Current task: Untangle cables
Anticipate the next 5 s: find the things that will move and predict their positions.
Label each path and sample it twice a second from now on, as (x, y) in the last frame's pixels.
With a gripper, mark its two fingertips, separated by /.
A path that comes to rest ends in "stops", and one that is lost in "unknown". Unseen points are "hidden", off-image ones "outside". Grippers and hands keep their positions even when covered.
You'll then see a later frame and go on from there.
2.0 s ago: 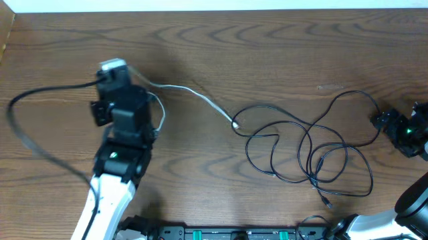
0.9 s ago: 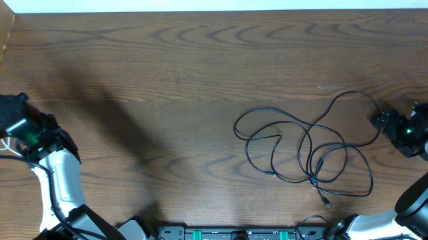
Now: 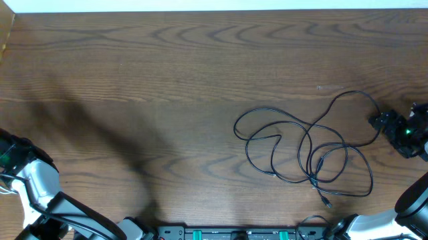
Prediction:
white cable: (15, 172) (23, 164) stops
long black cable: (304, 152) (304, 152) (304, 152) (304, 152) (304, 152) (304, 152) (304, 152) (304, 152) (304, 152) (299, 151) (265, 137)
short black cable: (318, 138) (318, 138) (318, 138) (318, 138) (318, 138) (318, 138) (318, 138) (318, 138) (318, 138) (315, 138) (292, 140)
left gripper: (4, 144)/(7, 141) (23, 125)/(40, 133) (90, 99)/(103, 115) (179, 100)/(182, 121) (237, 117)/(233, 140) (245, 120)/(243, 143) (249, 122)/(250, 144) (251, 121)/(253, 141) (246, 130)/(245, 138) (239, 139)/(238, 142) (191, 116)/(192, 118)
right gripper: (372, 119)/(374, 123) (372, 119)/(374, 123) (372, 119)/(374, 123) (364, 116)/(369, 126) (358, 115)/(364, 125) (356, 115)/(363, 125) (355, 115)/(362, 125) (355, 115)/(363, 125) (356, 114)/(363, 125) (356, 114)/(363, 125) (349, 112)/(357, 125)

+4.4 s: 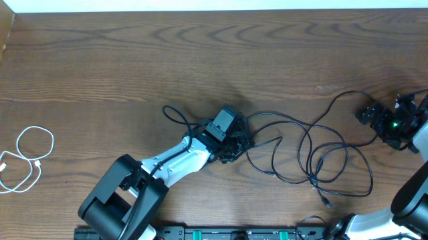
long black cable: (304, 153) (269, 139) (235, 125) (214, 117) (214, 117) (211, 117) (205, 117) (195, 111) (186, 122) (187, 144) (185, 148)
short black cable: (318, 138) (295, 140) (272, 141) (259, 142) (259, 142) (258, 140) (256, 137) (264, 128) (317, 155) (337, 148) (350, 140)
left gripper: (245, 142)/(244, 145) (198, 119)/(198, 121) (150, 95)/(152, 98) (120, 81)/(124, 83) (118, 82)/(122, 84) (112, 83)/(115, 84) (102, 84)/(105, 85) (78, 94)/(81, 93) (61, 113)/(64, 111) (54, 122)/(56, 119) (46, 117)/(49, 115)
right gripper: (357, 114)/(364, 125) (350, 112)/(358, 125) (342, 110)/(352, 125) (325, 114)/(336, 129) (292, 127)/(303, 140) (284, 132)/(292, 142) (292, 131)/(297, 138) (321, 127)/(323, 132) (369, 136)/(370, 141) (387, 139)/(389, 143) (399, 142)/(401, 147)

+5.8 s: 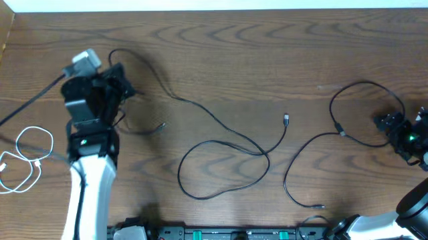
long black cable: (203, 133) (209, 135) (214, 137) (217, 139) (215, 139) (212, 139) stops
left gripper: (114, 69)/(118, 69) (126, 95)/(129, 97) (136, 118)/(138, 121) (138, 128)/(140, 132) (146, 124)/(143, 139) (145, 113)/(150, 133) (168, 120)/(174, 139) (213, 138)/(206, 159) (222, 145)/(212, 163) (231, 153)/(218, 167) (235, 157)/(221, 168)

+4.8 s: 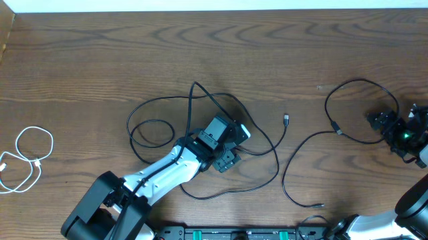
long black cable: (211, 139) (211, 141) (211, 142) (211, 144) (193, 140) (176, 135) (158, 131) (146, 128) (140, 127) (139, 118) (176, 121)
left gripper: (237, 157)/(221, 169) (233, 156)/(222, 165) (229, 155)/(222, 161) (225, 154)/(222, 157) (157, 148)/(156, 150) (89, 142)/(90, 142) (21, 137)/(24, 134) (9, 111)/(12, 109) (8, 83)/(11, 81) (38, 68)/(42, 67) (124, 76)/(128, 78)

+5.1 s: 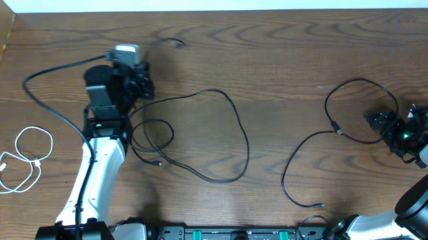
long black cable: (185, 123) (188, 131) (191, 140) (193, 147) (194, 148) (194, 148) (195, 149) (187, 125) (167, 65) (67, 77) (53, 89)
left gripper: (144, 79)/(148, 81) (151, 98)/(153, 101) (157, 118)/(158, 121) (162, 128)/(161, 143) (166, 130)/(163, 152) (168, 135)/(165, 153) (166, 139)/(164, 149) (156, 114)/(156, 118) (135, 45)/(136, 49) (28, 44)/(31, 47) (1, 57)/(4, 59)

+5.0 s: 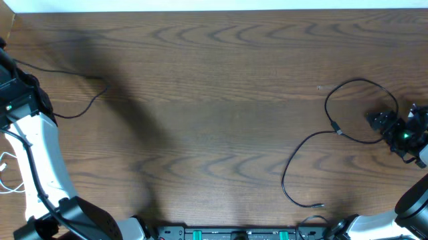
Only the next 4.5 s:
long black cable: (53, 89) (30, 110) (47, 100) (55, 98) (57, 99) stops
left gripper: (1, 57)/(4, 59) outside (47, 67)/(50, 71) (49, 66)/(54, 73) (52, 63)/(61, 76) (55, 60)/(68, 79) (78, 62)/(89, 84) (104, 77)/(110, 99) (125, 95)/(126, 115) (113, 100)/(116, 120)

